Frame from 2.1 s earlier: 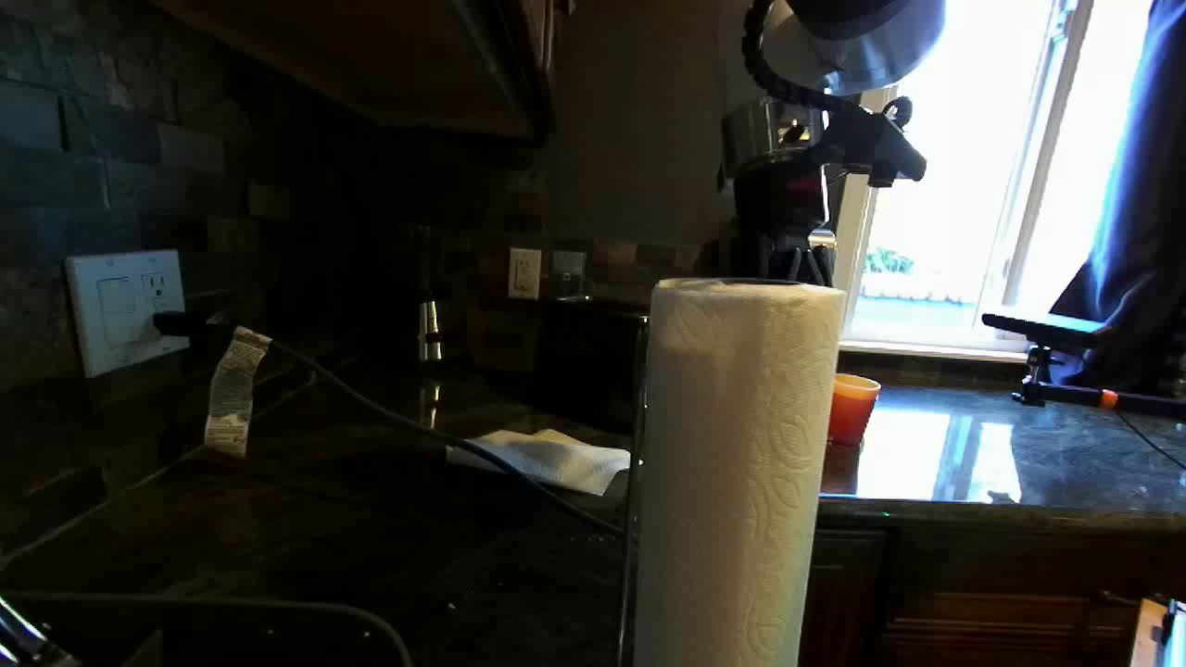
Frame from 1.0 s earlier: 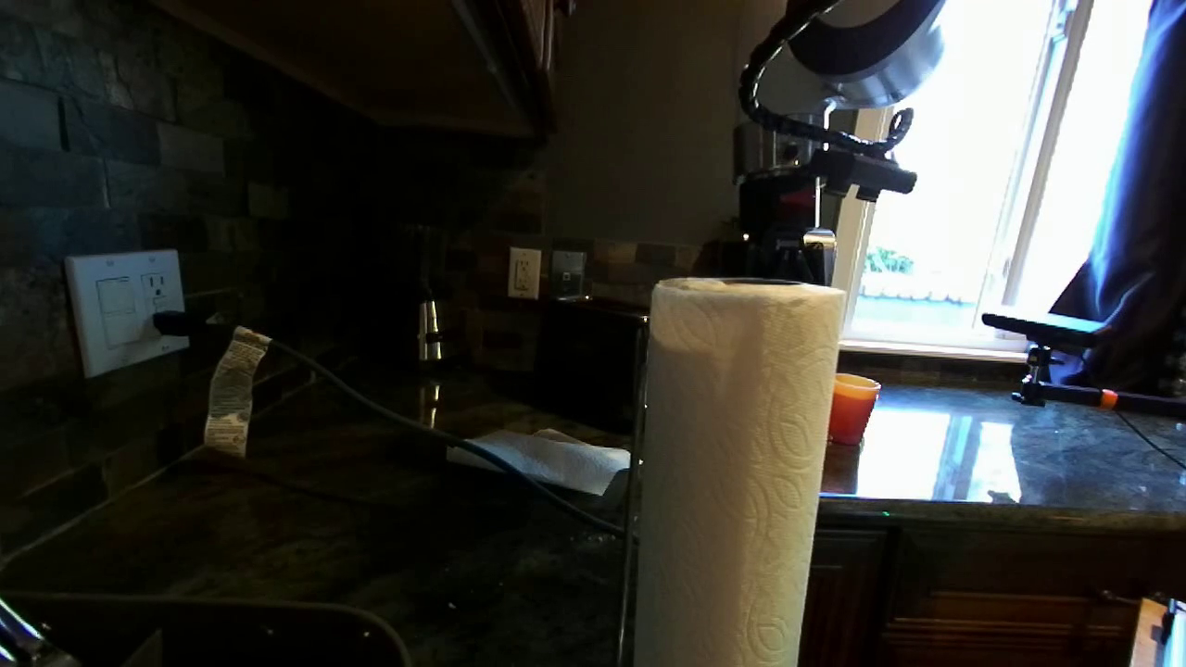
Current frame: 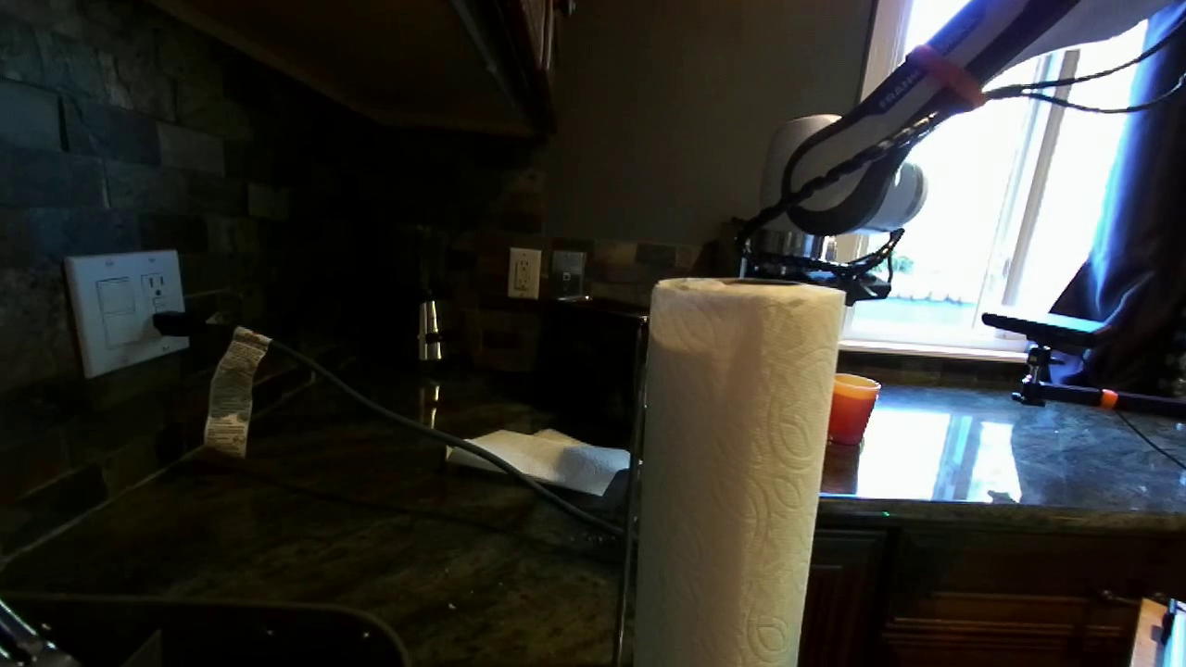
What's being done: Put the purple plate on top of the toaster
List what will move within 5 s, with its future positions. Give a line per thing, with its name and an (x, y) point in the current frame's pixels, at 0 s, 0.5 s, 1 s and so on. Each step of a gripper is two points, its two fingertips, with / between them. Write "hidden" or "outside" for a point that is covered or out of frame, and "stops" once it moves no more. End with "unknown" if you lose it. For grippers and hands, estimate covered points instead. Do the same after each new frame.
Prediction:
purple plate: hidden hidden hidden hidden hidden hidden hidden hidden hidden (831, 255) (845, 211)
gripper: (784, 386)/(742, 395) (781, 404)/(741, 421) (770, 399)/(730, 414) (757, 404)/(721, 419) (745, 429)/(727, 438) (730, 423)/(727, 425) (730, 390)/(729, 390) (740, 358)/(738, 359) (762, 312)/(760, 313) (808, 256)/(806, 257) (814, 199)/(813, 200)

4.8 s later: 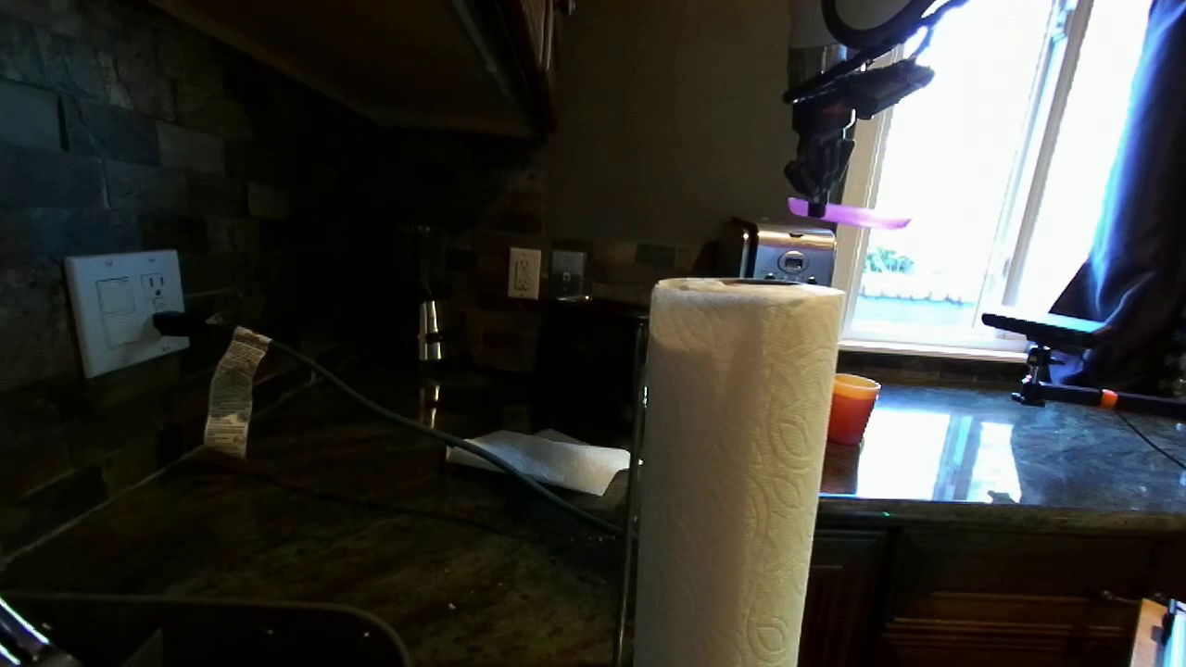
purple plate: (849, 215) (840, 205) (824, 191) (809, 191) (795, 201) (781, 211) (786, 208) (780, 211) stops
gripper: (818, 214)/(817, 215) (810, 202)/(809, 203) (804, 194)/(802, 195) (779, 183)/(778, 184) (778, 187)/(777, 188) (761, 209)/(759, 210) (770, 205)/(769, 206) (763, 206)/(762, 207) (766, 209)/(761, 214) (770, 185)/(755, 197) (758, 141)/(742, 142)

